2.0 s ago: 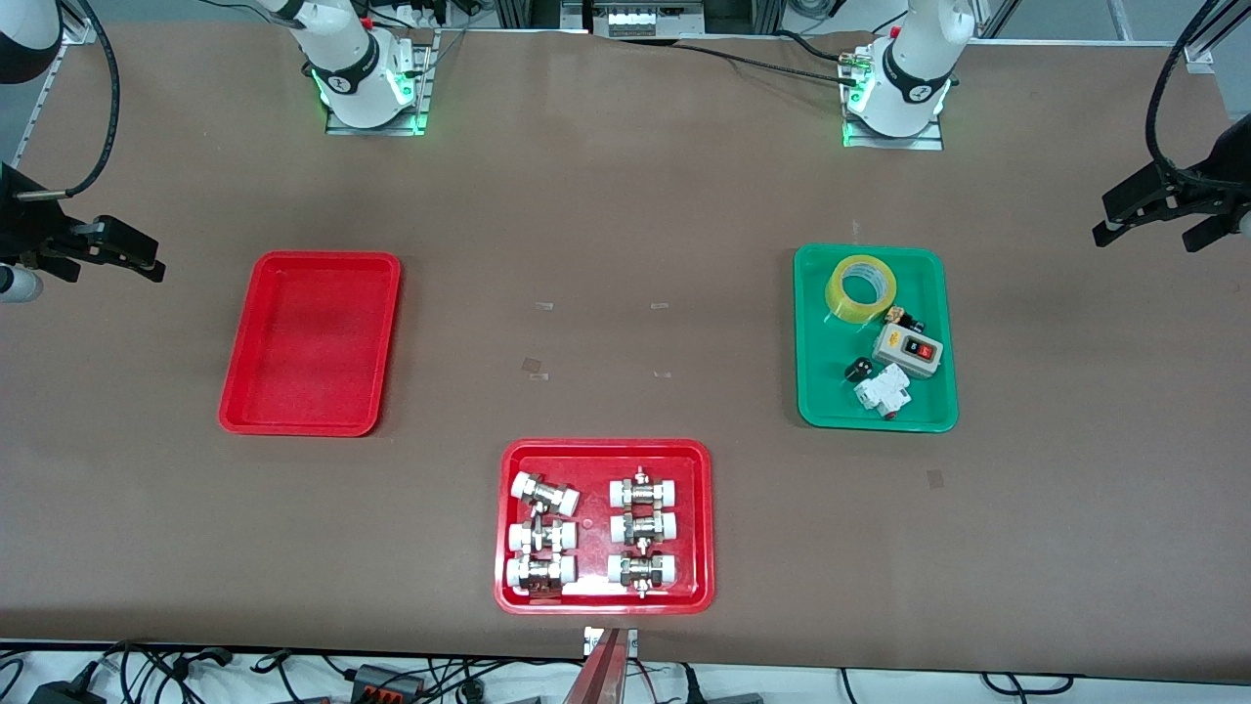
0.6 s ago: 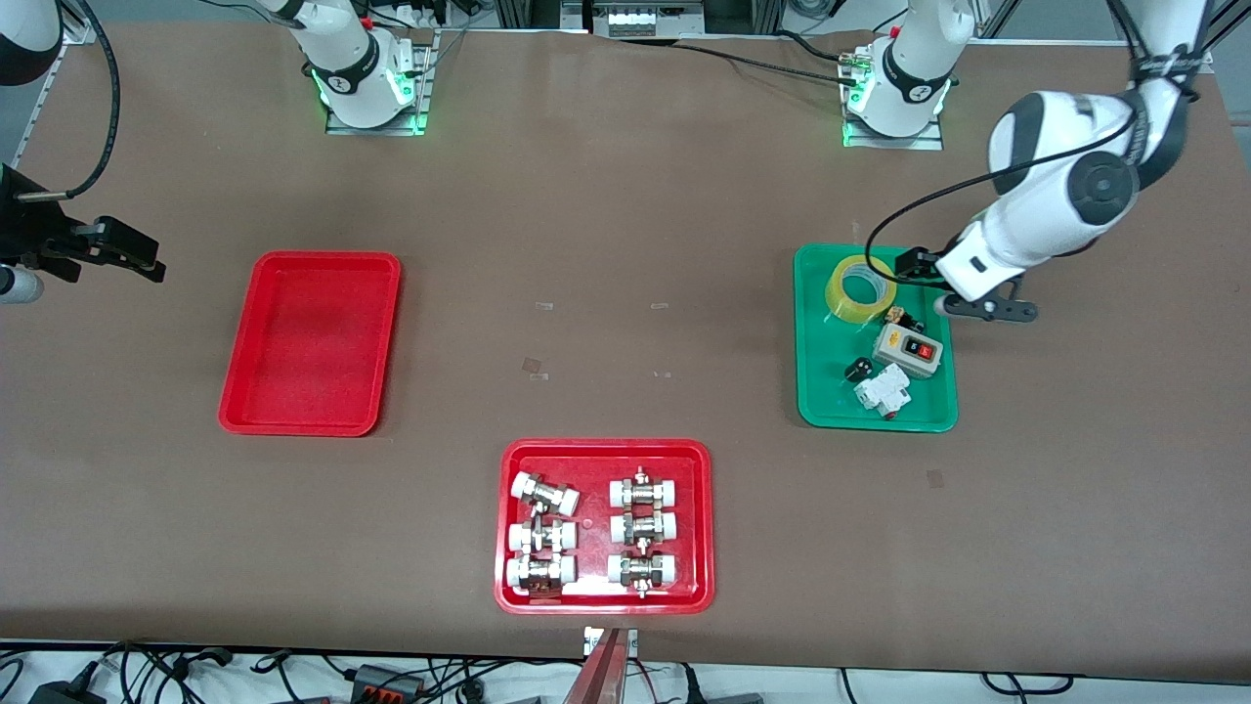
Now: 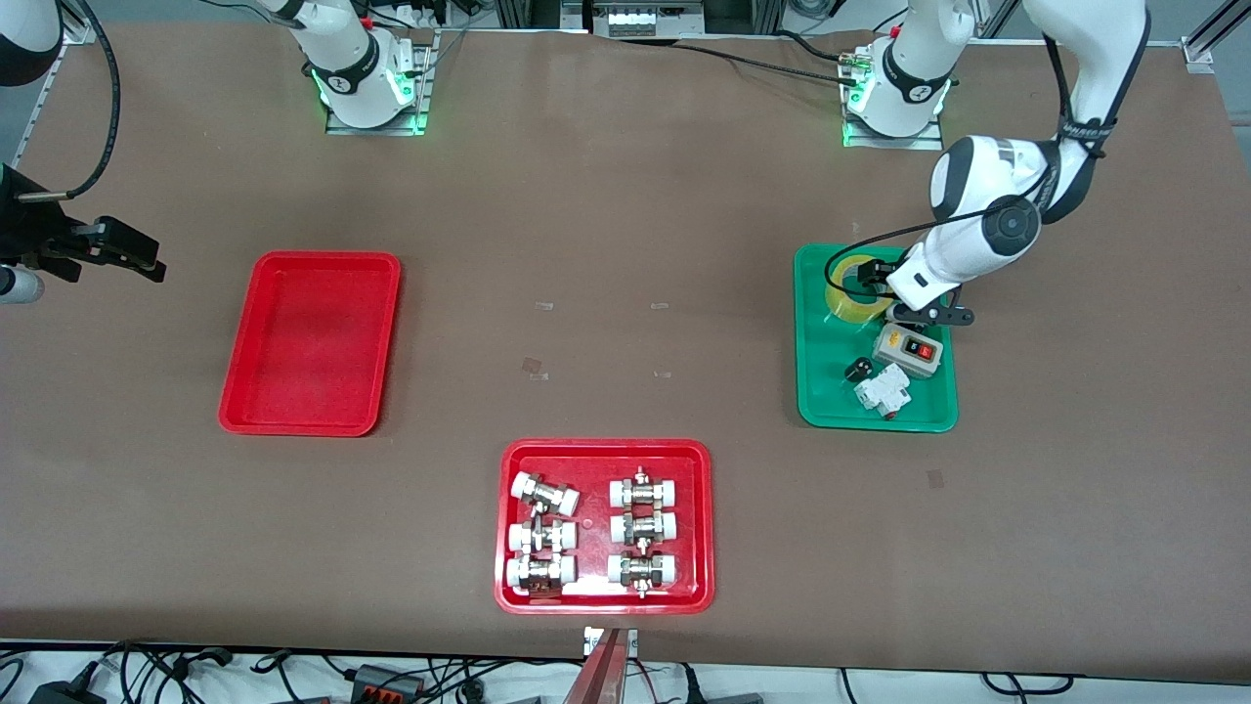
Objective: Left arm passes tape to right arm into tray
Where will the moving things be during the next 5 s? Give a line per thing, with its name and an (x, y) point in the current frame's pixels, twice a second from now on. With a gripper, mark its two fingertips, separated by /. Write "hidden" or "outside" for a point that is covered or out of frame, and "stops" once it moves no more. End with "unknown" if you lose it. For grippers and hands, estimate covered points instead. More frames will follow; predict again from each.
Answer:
yellow tape roll: (860, 287) (859, 286) (864, 275) (846, 286) (766, 293) (646, 275) (560, 260) (522, 251) (509, 246) (501, 242) (495, 242)
robot's left gripper: (866, 282)/(913, 286) (873, 284)/(893, 285) (881, 277)/(892, 278) (868, 287)/(881, 287) (788, 290)/(802, 288) (662, 272)/(676, 271) (576, 256)/(589, 255) (534, 247)/(546, 246) (529, 245)/(541, 244) (518, 242)/(531, 242) (514, 241)/(526, 241)
robot's right gripper: (79, 275)/(158, 275) (80, 275)/(158, 275) (80, 275)/(158, 275) (79, 275)/(158, 275) (96, 280)/(173, 278) (189, 299)/(253, 290) (310, 298)/(361, 280) (389, 286)/(429, 255) (427, 294)/(467, 255) (452, 286)/(488, 244) (463, 280)/(502, 236)

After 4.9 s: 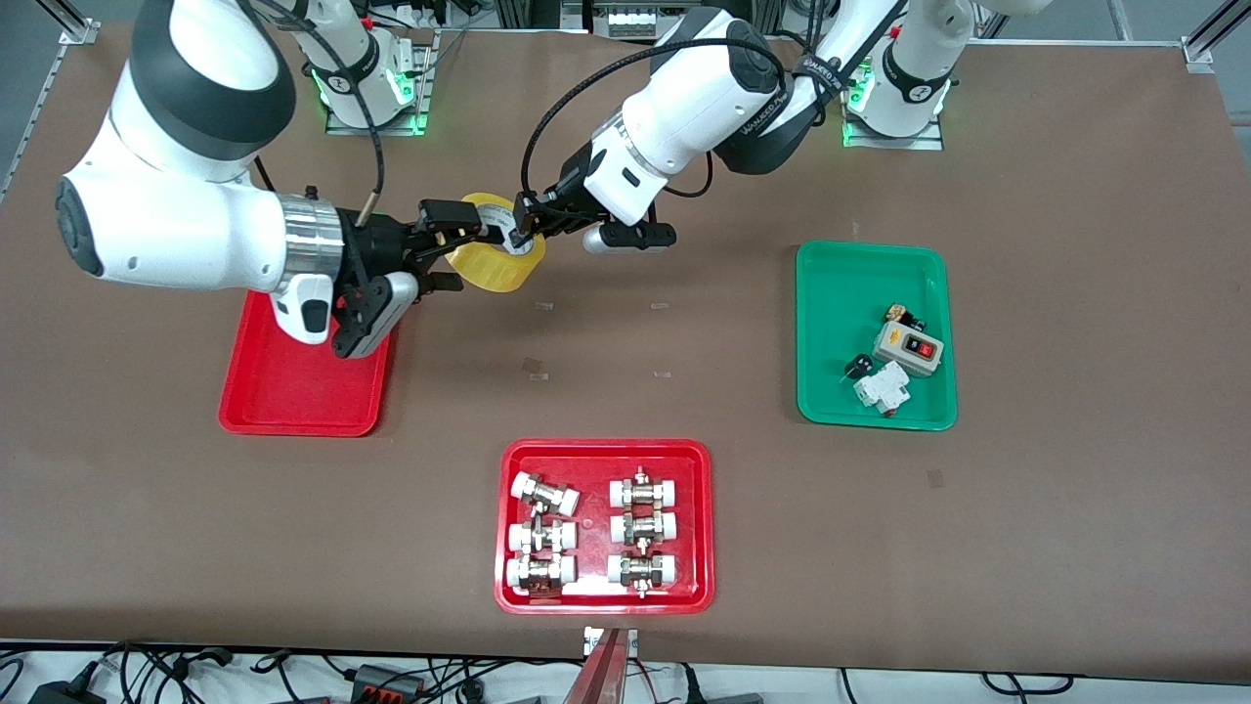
yellow tape roll: (495, 242) (495, 242) (495, 242) (494, 243) (488, 246) (453, 259) (385, 281) (308, 306) (276, 310) (287, 315) (306, 321)
robot's left gripper: (514, 241)/(526, 241) (513, 241)/(526, 241) (513, 241)/(525, 241) (507, 240)/(529, 240) (496, 236)/(547, 236) (498, 239)/(549, 239) (595, 293)/(645, 287) (774, 336)/(831, 320) (934, 335)/(999, 324) (1031, 289)/(1108, 289) (1109, 235)/(1197, 240)
robot's right gripper: (461, 281)/(499, 238) (465, 278)/(503, 235) (478, 270)/(500, 246) (478, 271)/(500, 247) (473, 274)/(495, 251) (440, 287)/(463, 265) (364, 306)/(383, 293) (293, 328)/(305, 324) (258, 331)/(272, 326) (275, 332)/(281, 328) (300, 340)/(302, 333)

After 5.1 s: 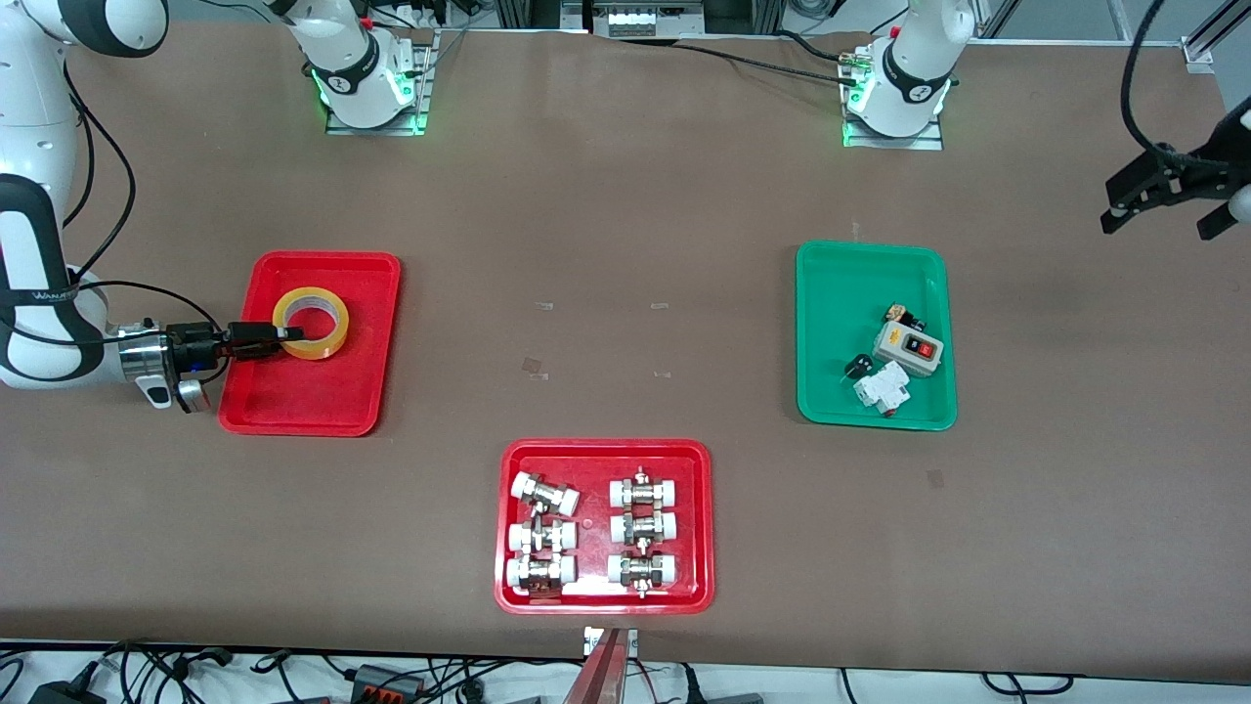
yellow tape roll: (309, 323) (309, 323) (311, 341) (316, 350) stops
robot's left gripper: (1108, 227)/(1197, 233) (1105, 221)/(1196, 227) (1108, 221)/(1199, 227) (1120, 220)/(1213, 225) (1115, 214)/(1206, 220) (1123, 208)/(1216, 213) (1125, 207)/(1218, 212) (1126, 206)/(1219, 212) (1121, 202)/(1212, 207) (1101, 229)/(1189, 235) (1101, 234)/(1189, 240)
robot's right gripper: (302, 341)/(303, 333) (302, 342)/(303, 333) (294, 354)/(296, 339) (273, 374)/(282, 353) (240, 383)/(260, 359) (165, 384)/(213, 371) (124, 373)/(186, 374) (59, 355)/(130, 363) (15, 329)/(101, 337) (51, 284)/(131, 292) (65, 277)/(144, 283)

